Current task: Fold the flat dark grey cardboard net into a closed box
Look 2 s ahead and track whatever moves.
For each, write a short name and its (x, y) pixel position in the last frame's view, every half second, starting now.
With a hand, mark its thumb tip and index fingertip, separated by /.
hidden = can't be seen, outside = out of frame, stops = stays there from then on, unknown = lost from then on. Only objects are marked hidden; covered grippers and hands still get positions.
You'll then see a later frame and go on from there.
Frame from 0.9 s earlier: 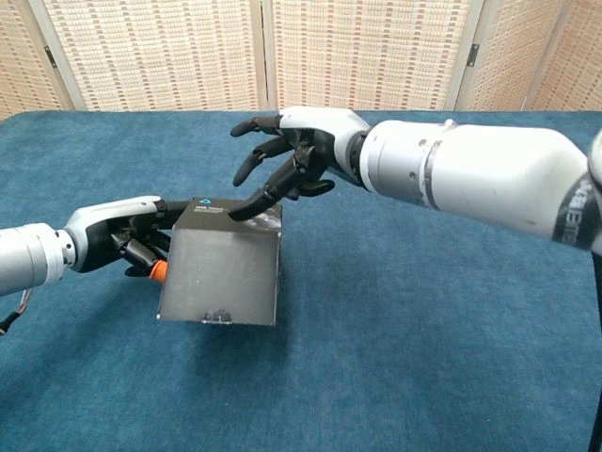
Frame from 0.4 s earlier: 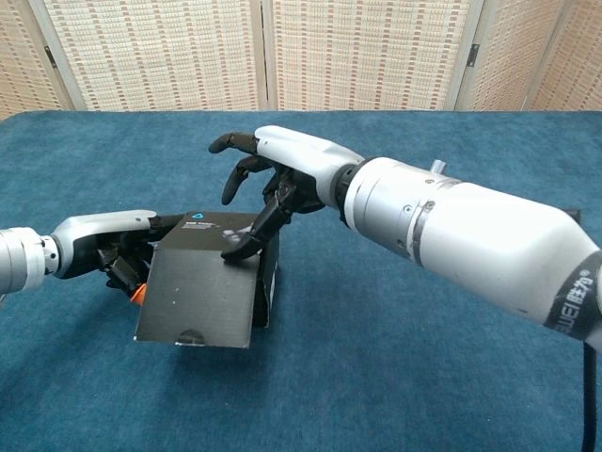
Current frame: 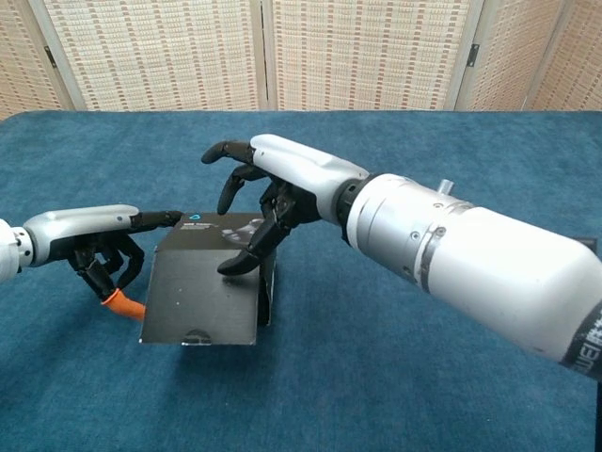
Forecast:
dark grey cardboard box: (211, 278) (221, 281) (219, 271) (236, 277) (236, 277)
left robot hand: (152, 315)/(182, 217) (125, 269)/(161, 180) (133, 262)/(167, 173) (111, 236)/(140, 138) outside
right robot hand: (218, 270)/(203, 161) (236, 295)/(202, 204) (234, 299)/(216, 252) (273, 239)/(239, 165) (564, 194)/(527, 102)

